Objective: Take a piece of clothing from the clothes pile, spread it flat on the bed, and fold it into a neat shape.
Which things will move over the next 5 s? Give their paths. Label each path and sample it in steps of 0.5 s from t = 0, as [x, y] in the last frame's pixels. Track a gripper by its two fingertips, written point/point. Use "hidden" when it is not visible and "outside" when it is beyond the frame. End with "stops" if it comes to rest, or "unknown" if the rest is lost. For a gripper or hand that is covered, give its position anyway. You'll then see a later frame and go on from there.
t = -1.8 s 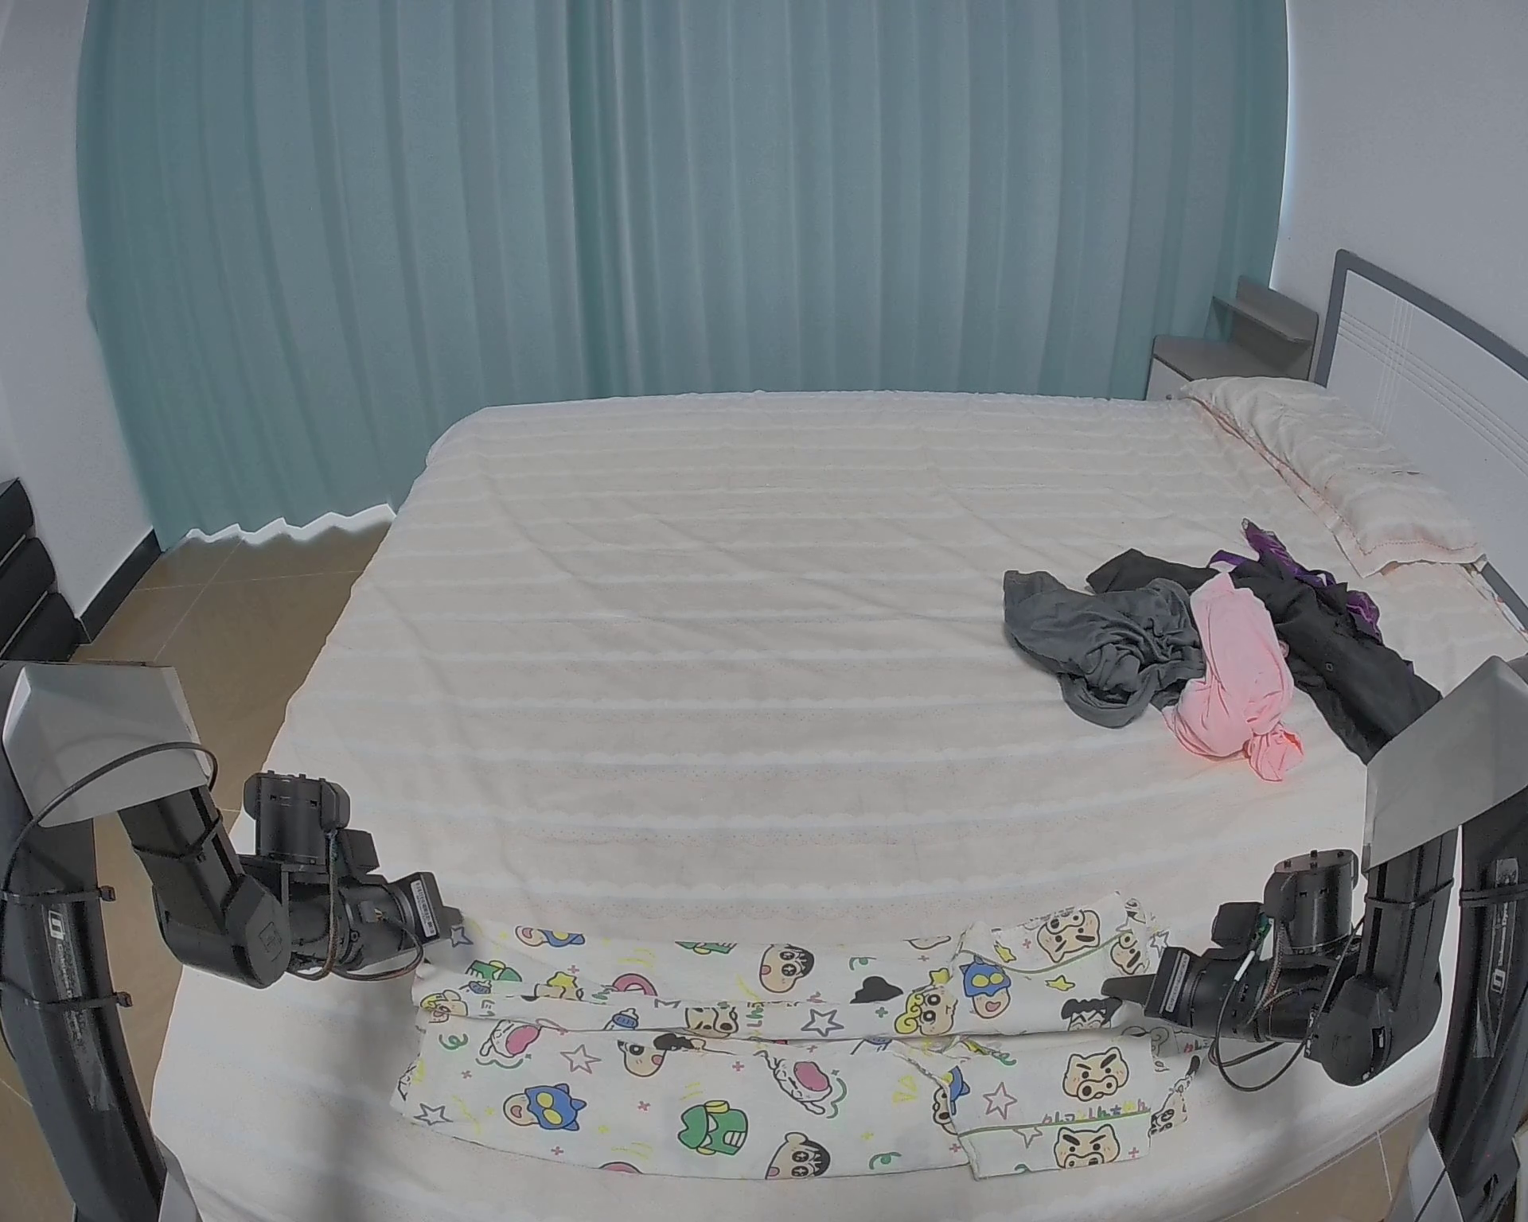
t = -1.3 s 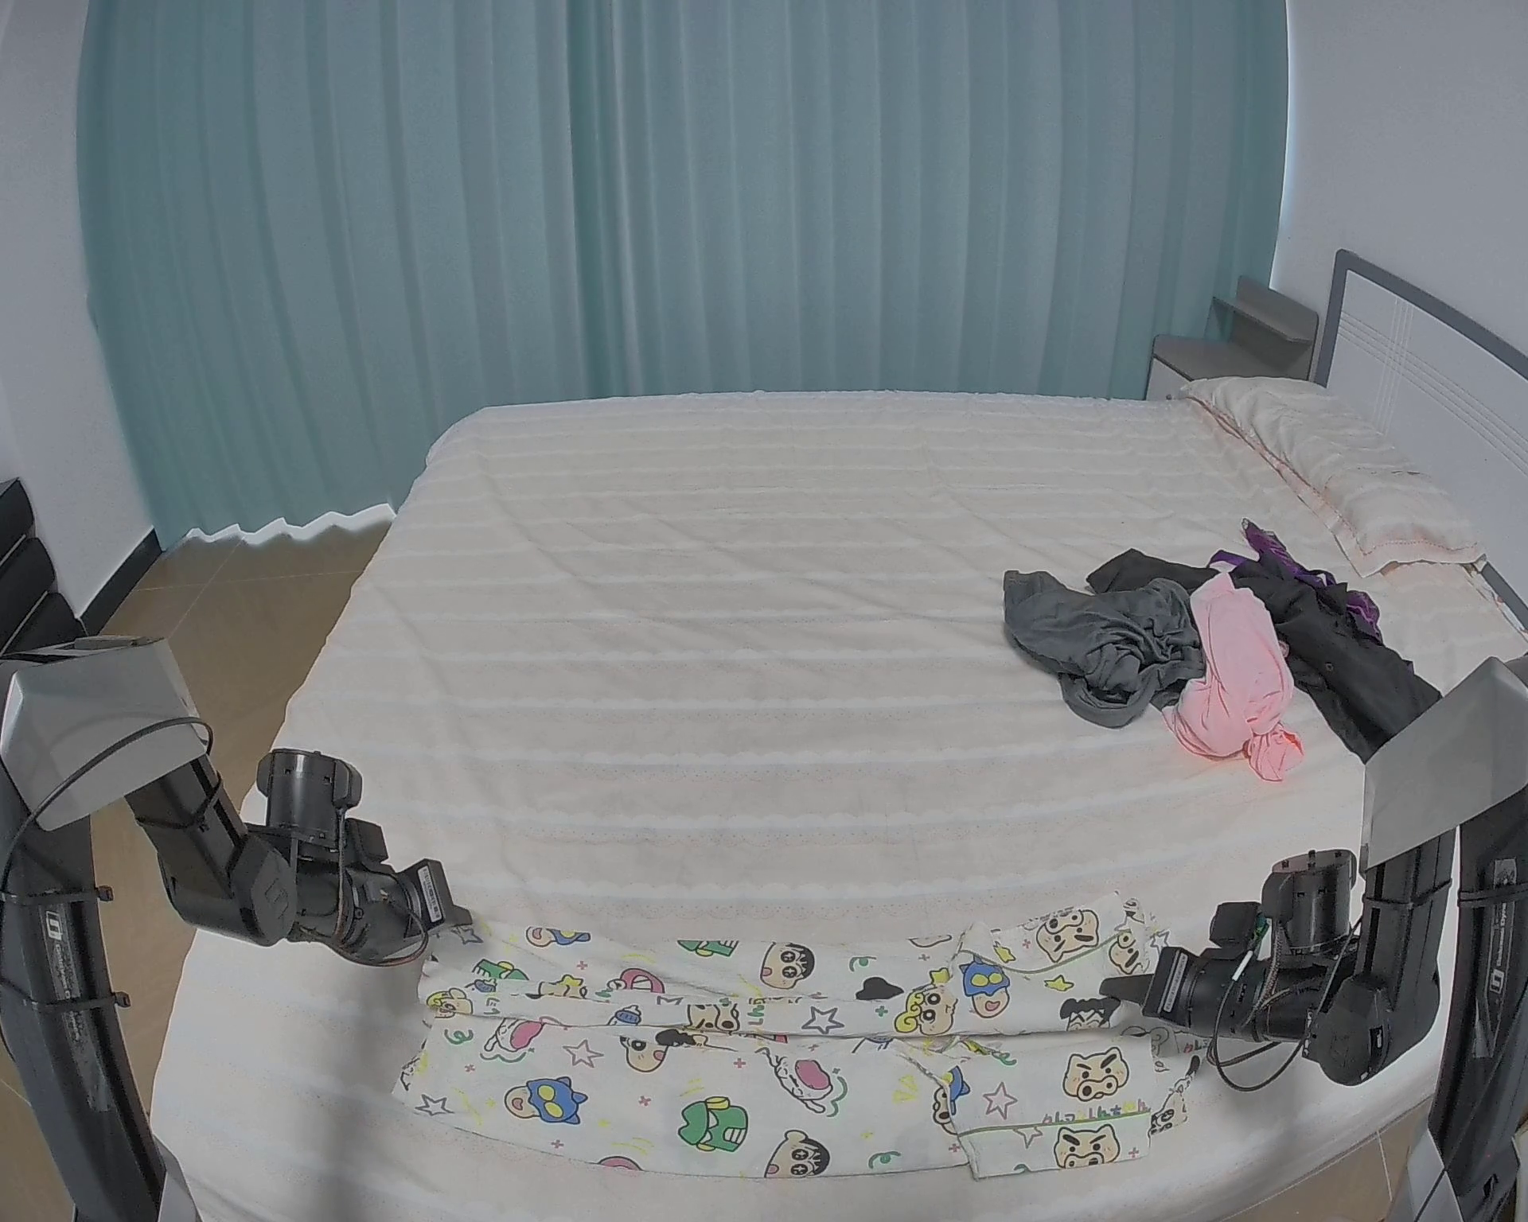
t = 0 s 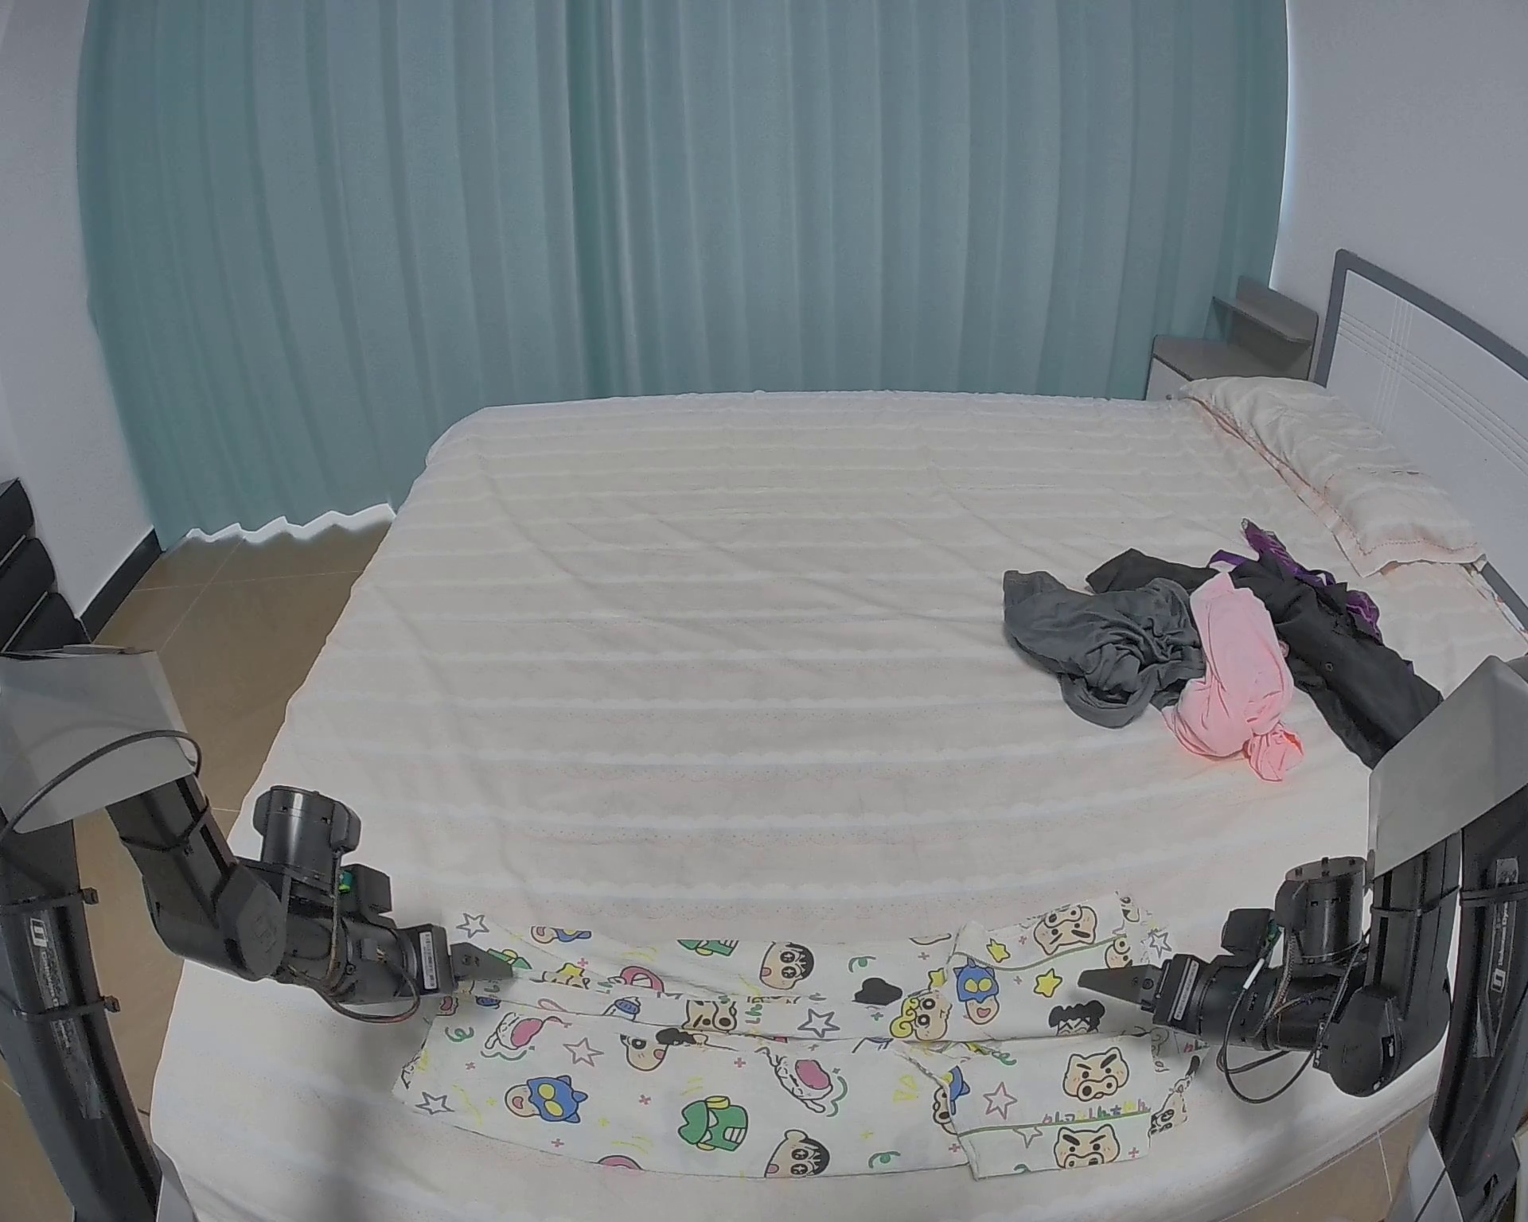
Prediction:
white cartoon-print shirt: [800, 1045] [800, 1045] [800, 1045] [795, 1043] [755, 1038] [659, 1020] [564, 1002] [640, 1013] [704, 1023] [711, 1032] [711, 1038]
robot's left gripper: [420, 988]/[507, 977] [429, 992]/[525, 993] [457, 1005]/[510, 1007] [463, 1003]/[469, 1003] [393, 966]/[399, 966] [255, 875]/[261, 875] [236, 818]/[243, 818] [453, 859]/[462, 859] [708, 896]/[718, 896] [694, 893]/[831, 886] [636, 899]/[803, 869]
robot's right gripper: [1085, 977]/[1146, 1002] [1088, 972]/[1149, 997] [1088, 971]/[1149, 996] [1091, 964]/[1151, 990] [1109, 938]/[1165, 971] [1125, 917]/[1177, 956] [1133, 907]/[1184, 946] [1131, 908]/[1182, 947] [1124, 912]/[1177, 949] [1120, 915]/[1173, 952] [1105, 932]/[1160, 965]

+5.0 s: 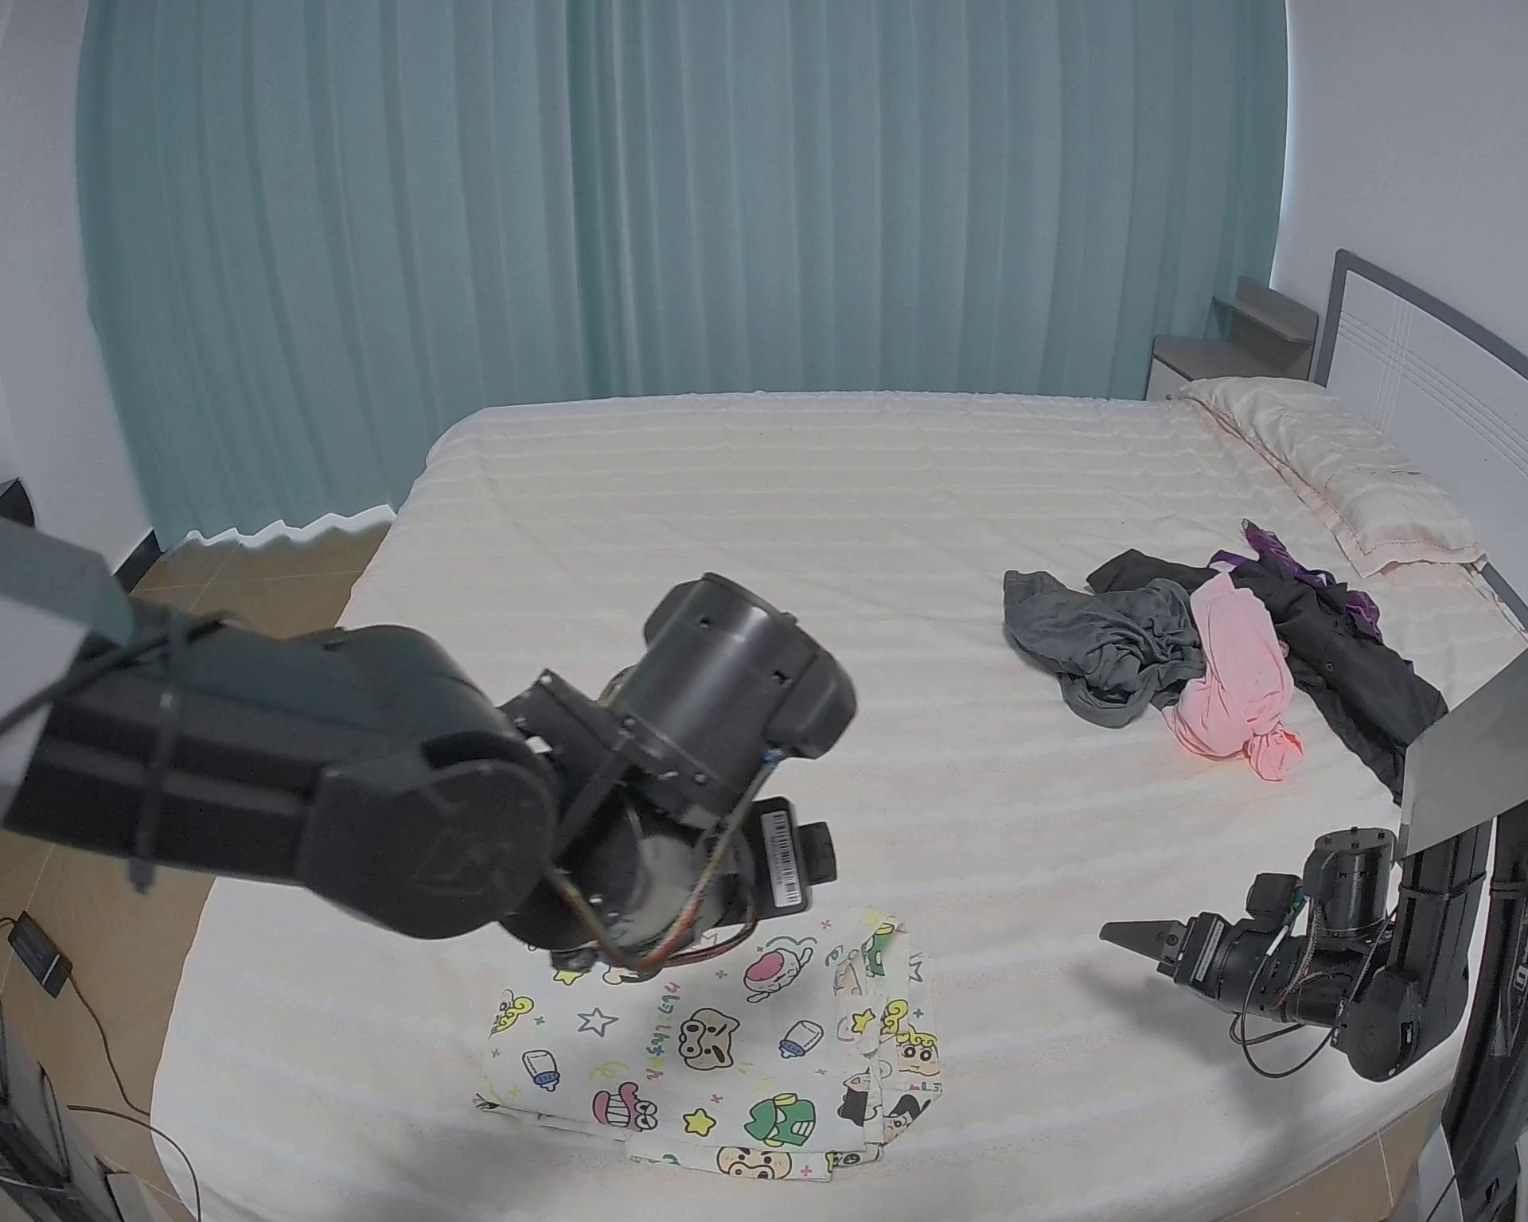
white cartoon-print shirt: [711, 1038] [711, 1019] [711, 990] [752, 990] [797, 1000] stops
robot's left gripper: [636, 899]/[803, 869] [485, 1001]/[617, 934] [423, 1011]/[505, 916] [425, 1003]/[489, 904] [431, 1033]/[481, 944] [438, 1041]/[489, 954] stops
robot's right gripper: [1105, 932]/[1160, 965] [1084, 952]/[1143, 981] [1036, 985]/[1101, 1004] [935, 998]/[1007, 1001] [896, 1026]/[973, 1025] [892, 1056]/[955, 1053] [956, 1077]/[959, 1076] [955, 1032]/[1033, 1034] [927, 882]/[1004, 904] [928, 878]/[976, 894] [978, 876]/[981, 878]

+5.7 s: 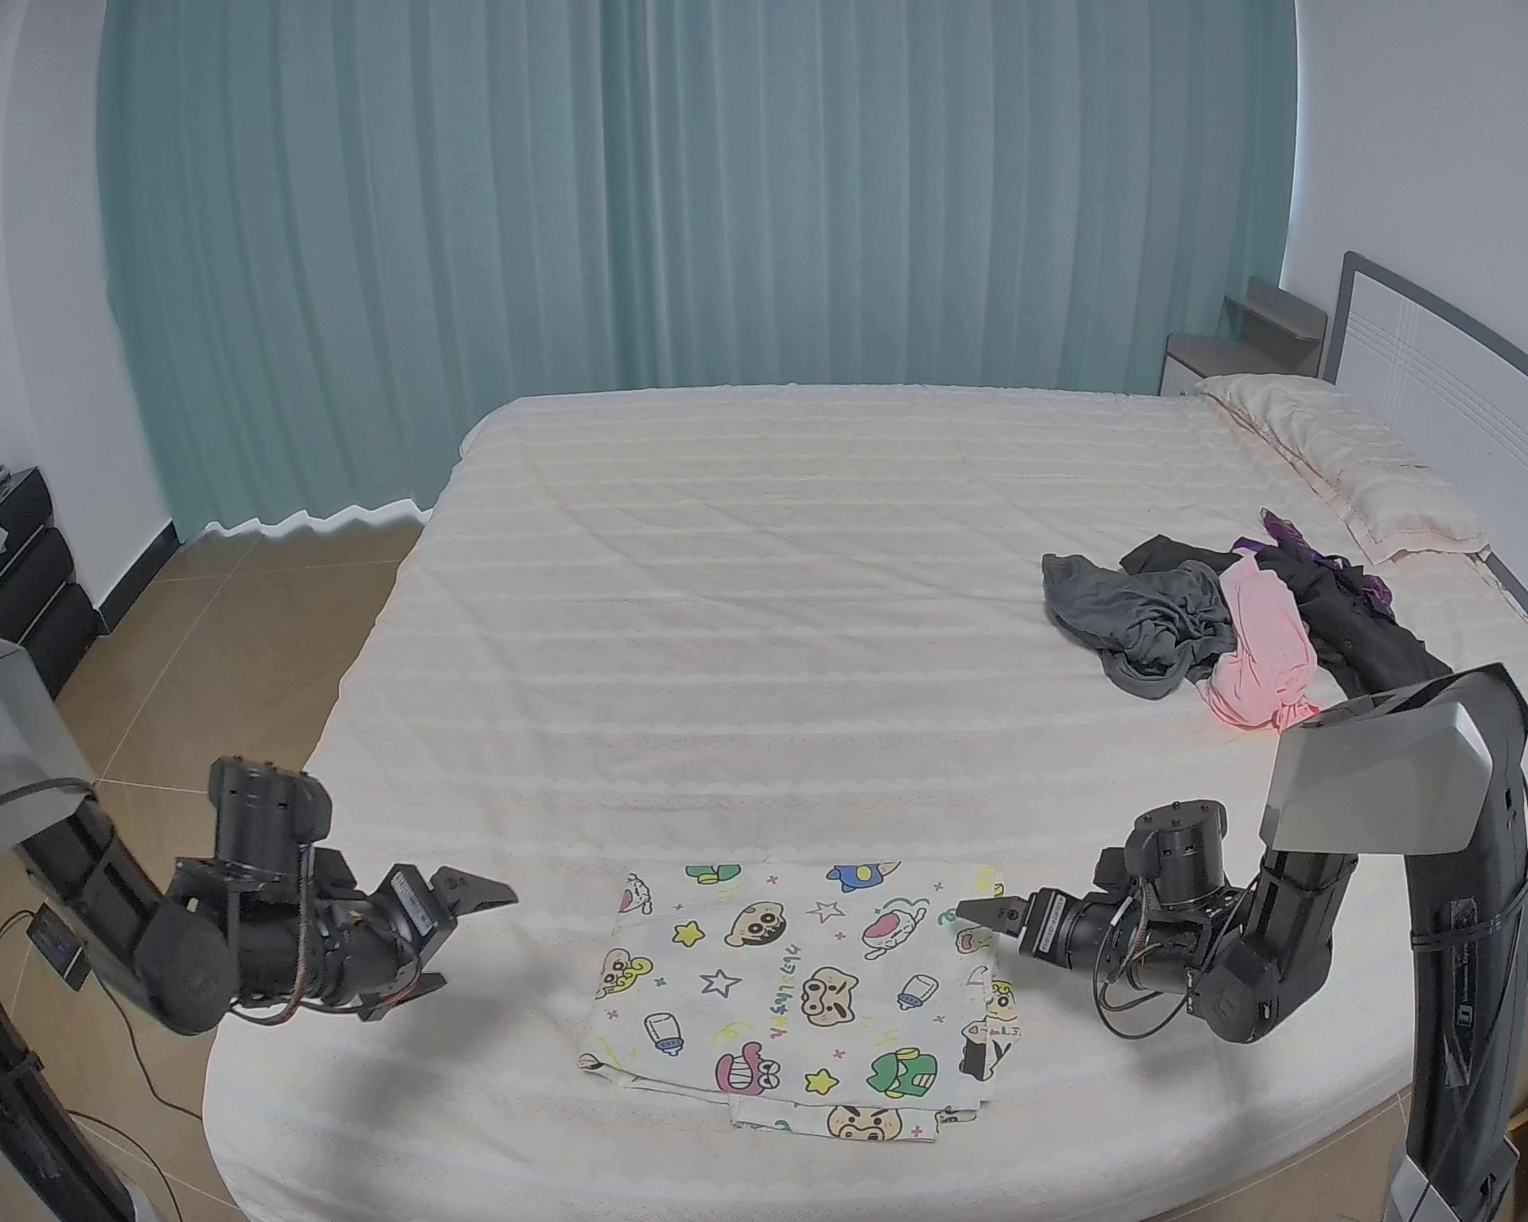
white cartoon-print shirt: [809, 995] [809, 995] [810, 995] [814, 992] [821, 991] [830, 992] [840, 993] [845, 993] [844, 995] [840, 1005] [836, 1008]
robot's left gripper: [449, 976]/[519, 898] [591, 959]/[692, 927] [650, 971]/[753, 946] [705, 970]/[712, 968] [705, 967]/[711, 963] [707, 964]/[714, 961] [714, 964]/[721, 960] [715, 965]/[722, 961] [715, 966]/[722, 963] [678, 979]/[697, 971] [593, 1003]/[697, 972]
robot's right gripper: [962, 908]/[1035, 938] [932, 960]/[1016, 973] [898, 970]/[984, 979] [916, 966]/[921, 967] [927, 942]/[932, 945] [942, 933]/[946, 935] [955, 924]/[959, 927] [961, 921]/[965, 923] [963, 919]/[968, 922] [971, 928]/[978, 931] [967, 962]/[1040, 973]

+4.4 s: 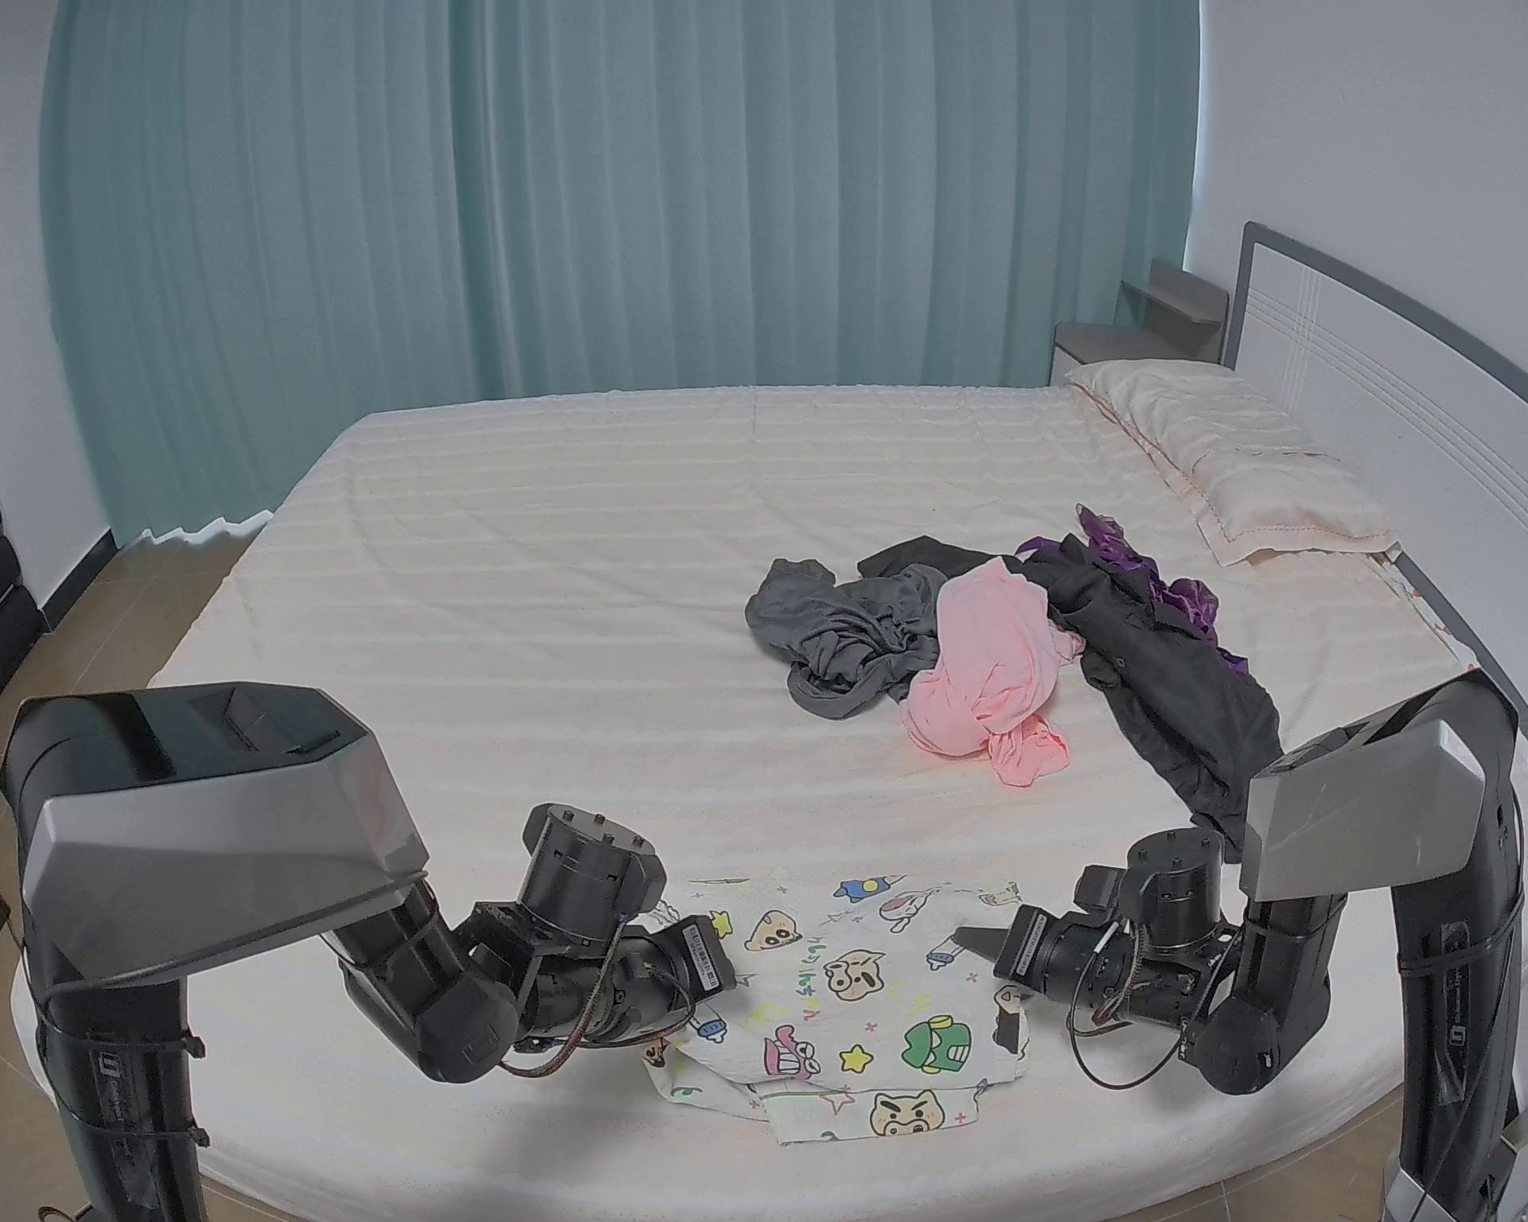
robot's left gripper: [702, 972]/[709, 969] [601, 1008]/[707, 979] [604, 951]/[687, 893] [595, 945]/[675, 886] [603, 955]/[686, 899] [665, 928]/[747, 860] [705, 991]/[807, 952] [699, 1031]/[808, 1008] [677, 982]/[763, 926] [666, 960]/[746, 898] [668, 960]/[748, 899]
robot's right gripper: [971, 927]/[975, 929] [958, 950]/[1031, 965] [981, 1043]/[1052, 1028] [993, 1066]/[1017, 1059] [1026, 1077]/[1030, 1076] [1024, 1102]/[1051, 1089] [1001, 1103]/[1075, 1069] [1020, 956]/[1090, 945] [972, 845]/[1035, 880] [976, 887]/[982, 891] [992, 829]/[994, 831]

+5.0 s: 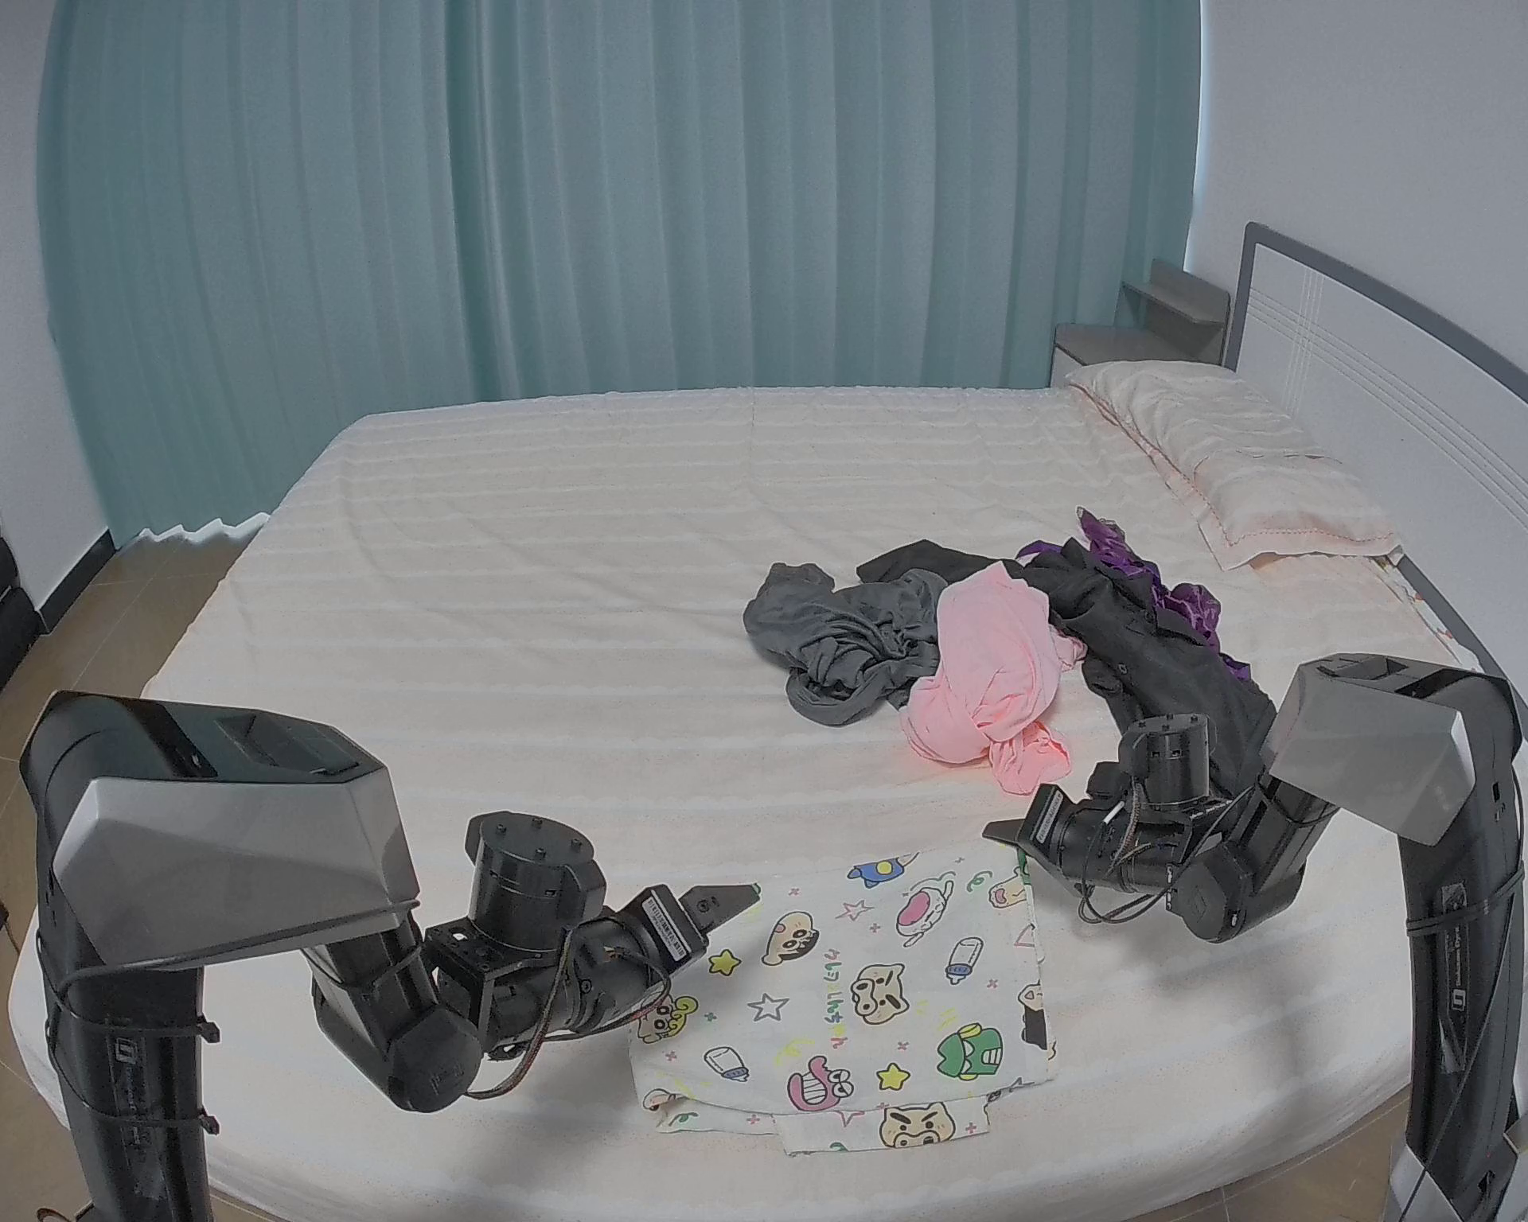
robot's left gripper: [668, 960]/[748, 899] [667, 966]/[751, 909] [655, 988]/[757, 957] [655, 1003]/[758, 976] [606, 883]/[703, 841] [342, 707]/[427, 626] [97, 793]/[164, 719] outside/[33, 920] outside outside/[72, 980] [66, 1020]/[170, 1057]
robot's right gripper: [992, 829]/[994, 831] [981, 805]/[1036, 853] [955, 803]/[1012, 863] [953, 886]/[1025, 935] [1025, 787]/[1091, 844] [1206, 714]/[1265, 766] [1341, 881]/[1397, 888] [1398, 1052]/[1479, 1000] [1440, 1031]/outside [1430, 1037]/[1520, 965] [1416, 1055]/[1500, 981]

